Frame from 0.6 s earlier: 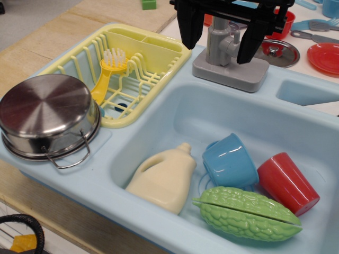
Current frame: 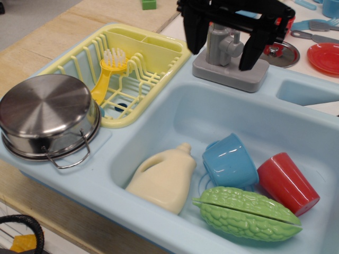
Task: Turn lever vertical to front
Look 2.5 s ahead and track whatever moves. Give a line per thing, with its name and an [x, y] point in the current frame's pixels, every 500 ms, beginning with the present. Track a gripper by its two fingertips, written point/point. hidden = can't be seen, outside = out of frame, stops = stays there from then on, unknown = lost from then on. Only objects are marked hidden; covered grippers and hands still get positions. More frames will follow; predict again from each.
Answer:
grey faucet lever: [236, 44] [236, 44] [236, 44] [236, 44] [234, 47] [232, 50]
black robot gripper: [194, 53]/[244, 70] [209, 50]/[245, 62] [223, 46]/[246, 54] [231, 45]/[241, 49] [226, 50]/[235, 53] [220, 57]/[230, 60]

